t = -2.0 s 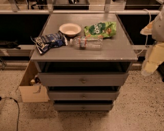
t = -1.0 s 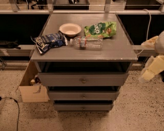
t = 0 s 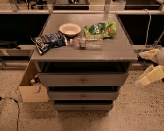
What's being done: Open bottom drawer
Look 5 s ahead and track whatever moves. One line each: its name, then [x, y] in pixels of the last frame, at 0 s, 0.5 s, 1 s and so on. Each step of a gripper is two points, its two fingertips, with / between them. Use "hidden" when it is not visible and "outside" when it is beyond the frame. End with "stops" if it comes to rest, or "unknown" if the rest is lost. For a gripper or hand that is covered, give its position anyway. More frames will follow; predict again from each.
robot gripper with yellow fingers: [140, 54]/[137, 85] [139, 69]/[130, 94] [135, 81]/[123, 103] [130, 92]/[118, 112] [128, 97]/[116, 116] [126, 97]/[114, 115] [121, 99]/[108, 115] [112, 102]/[99, 116] [108, 105]/[94, 115] [105, 103]/[91, 113] [103, 105]/[90, 116]

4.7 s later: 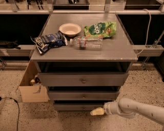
robot gripper with yellow fingers: [105, 103]/[91, 113] [103, 106]/[90, 117] [102, 108]/[89, 118] [102, 107]/[88, 118] [101, 106]/[87, 118] [100, 105]/[86, 116] [98, 102]/[85, 114] [97, 101]/[84, 113] [98, 101]/[86, 112] [98, 101]/[88, 111] [99, 101]/[90, 110]

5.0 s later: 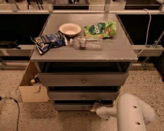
robot gripper with yellow fingers: [99, 101]/[90, 110] [98, 101]/[91, 110] [97, 101]/[91, 110] [96, 101]/[91, 111] [96, 101]/[91, 110] [95, 101]/[91, 112] [95, 101]/[91, 113] [95, 101]/[91, 112] [97, 102]/[93, 116] [101, 104]/[96, 122] [103, 106]/[97, 125]

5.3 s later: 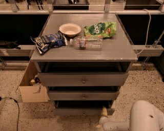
robot gripper with yellow fingers: [104, 107]/[97, 127] [104, 107]/[98, 121] [104, 107]/[98, 117] [104, 107]/[99, 116] [104, 107]/[100, 115] [103, 108]/[100, 115] [103, 108]/[101, 114] [103, 109]/[99, 120] [103, 109]/[100, 119] [103, 110]/[101, 117] [103, 111]/[101, 117]

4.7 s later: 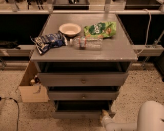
gray drawer with round knob: [84, 110] [84, 110] [84, 111] [84, 111] [84, 112] [84, 112] [84, 113] [84, 113] [84, 113] stops
robot gripper with yellow fingers: [103, 110]/[101, 116] [103, 111]/[101, 117] [104, 112]/[102, 118] [104, 113]/[102, 118] [104, 113]/[102, 119] [104, 115]/[102, 121] [104, 115]/[102, 122] [104, 116]/[102, 122] [104, 117]/[103, 123] [105, 119]/[103, 124] [105, 120]/[104, 125]

